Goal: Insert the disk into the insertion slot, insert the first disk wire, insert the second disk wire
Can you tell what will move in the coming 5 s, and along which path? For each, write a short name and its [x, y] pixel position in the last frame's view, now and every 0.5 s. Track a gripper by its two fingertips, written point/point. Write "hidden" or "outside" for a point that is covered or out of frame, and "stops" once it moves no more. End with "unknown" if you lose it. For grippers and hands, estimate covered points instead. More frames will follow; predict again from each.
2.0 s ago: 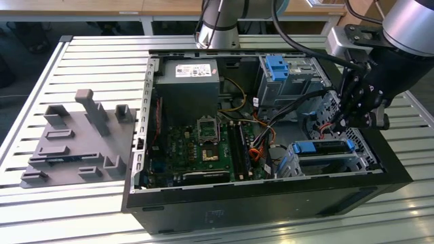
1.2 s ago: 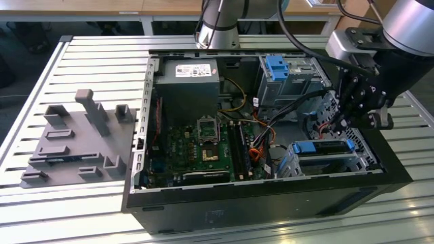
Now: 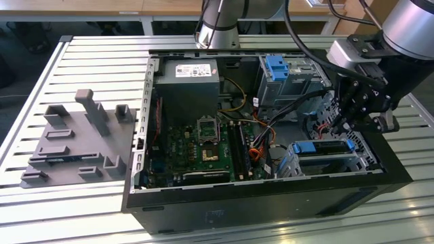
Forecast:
gripper: [337, 128]/[339, 131] [335, 129]/[337, 132] [335, 132]/[337, 135] [336, 134]/[338, 138] [338, 137]/[340, 140] stops

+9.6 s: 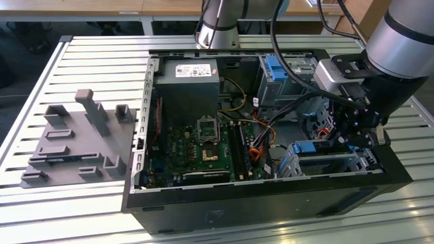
gripper: [334, 141]/[335, 144] [334, 137]/[338, 144] [336, 135]/[340, 142] [338, 138]/[338, 138] [339, 136]/[339, 137] [339, 136]/[339, 136] [339, 136]/[339, 136] [336, 136]/[336, 136] [330, 137]/[330, 137] [324, 137]/[324, 137] [318, 137]/[318, 137]

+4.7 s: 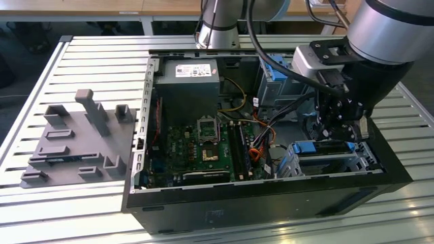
gripper: [321, 137]/[321, 137] [317, 135]/[318, 135] [316, 129]/[317, 129] [316, 123]/[317, 123] [314, 117]/[314, 118] [311, 113]/[312, 113] [309, 111]/[311, 114] [307, 112]/[311, 118] [307, 114]/[310, 120] [307, 116]/[310, 122] [308, 119]/[310, 123]

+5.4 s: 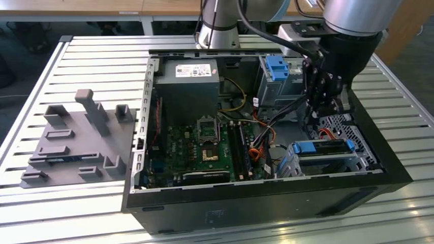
gripper: [310, 121]/[311, 123] [308, 118]/[309, 120] [309, 119]/[310, 121] [311, 124]/[312, 126] [312, 126]/[313, 128] [312, 124]/[313, 127] [313, 127]/[314, 129] [314, 131]/[315, 133] [316, 133]/[317, 135] [318, 135]/[319, 137] [319, 138]/[320, 140]

